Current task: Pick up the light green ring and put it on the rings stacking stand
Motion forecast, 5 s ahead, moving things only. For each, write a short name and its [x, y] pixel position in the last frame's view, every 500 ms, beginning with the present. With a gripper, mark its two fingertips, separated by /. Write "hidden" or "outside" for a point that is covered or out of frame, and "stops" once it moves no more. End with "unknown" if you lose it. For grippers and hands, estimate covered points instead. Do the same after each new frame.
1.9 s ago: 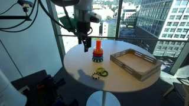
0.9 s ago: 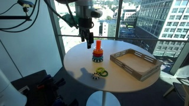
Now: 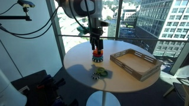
gripper: [99, 55]/[94, 50] [102, 57]/[96, 53] [101, 60]/[96, 56] [102, 65]/[97, 60] [104, 68]/[99, 63] [102, 71]/[98, 66] [103, 73]/[98, 68] stops

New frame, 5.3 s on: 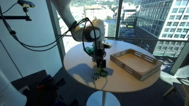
light green ring: [101, 70] [102, 65] [104, 57] [104, 49] [101, 42] [100, 39] stops
gripper: [102, 72]/[99, 68] [104, 67]/[101, 63] [107, 60]/[103, 56] [105, 51]/[102, 47] [102, 44]/[99, 40] [100, 41]/[97, 37] [100, 42]/[97, 39] [100, 43]/[97, 39] [100, 43]/[97, 39] [100, 41]/[97, 38] [101, 43]/[97, 40]

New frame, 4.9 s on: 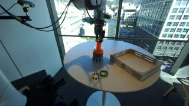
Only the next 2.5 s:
light green ring: [100, 40] [99, 43] [99, 46] [99, 47] stops
gripper: [100, 42]/[97, 40] [101, 44]/[97, 41] [99, 44]/[95, 41] [99, 43]/[94, 40] [95, 42]/[90, 39] [94, 36]/[88, 34]

